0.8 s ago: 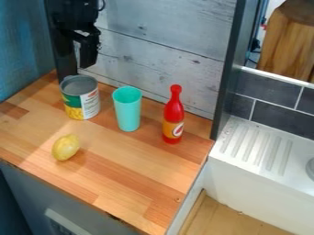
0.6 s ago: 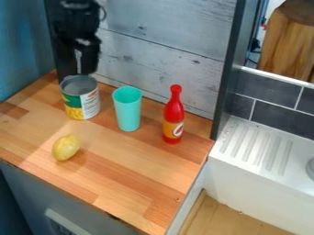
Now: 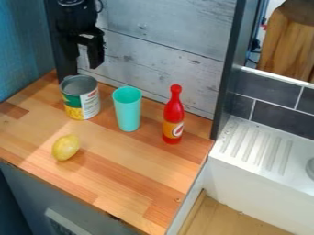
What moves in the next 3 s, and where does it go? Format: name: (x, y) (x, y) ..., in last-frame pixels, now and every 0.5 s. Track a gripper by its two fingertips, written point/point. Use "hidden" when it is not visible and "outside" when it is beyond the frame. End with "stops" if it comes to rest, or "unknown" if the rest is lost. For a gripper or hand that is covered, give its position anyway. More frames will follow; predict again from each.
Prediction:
corn can: (80, 97) (80, 97) (80, 98) (69, 106) (42, 119) (25, 122) (19, 124)
black robot gripper: (70, 58)/(95, 68) (76, 66)/(100, 73) (77, 85)/(102, 92) (67, 96)/(92, 105) (44, 109)/(69, 119) (33, 105)/(57, 115) (49, 73)/(72, 82)

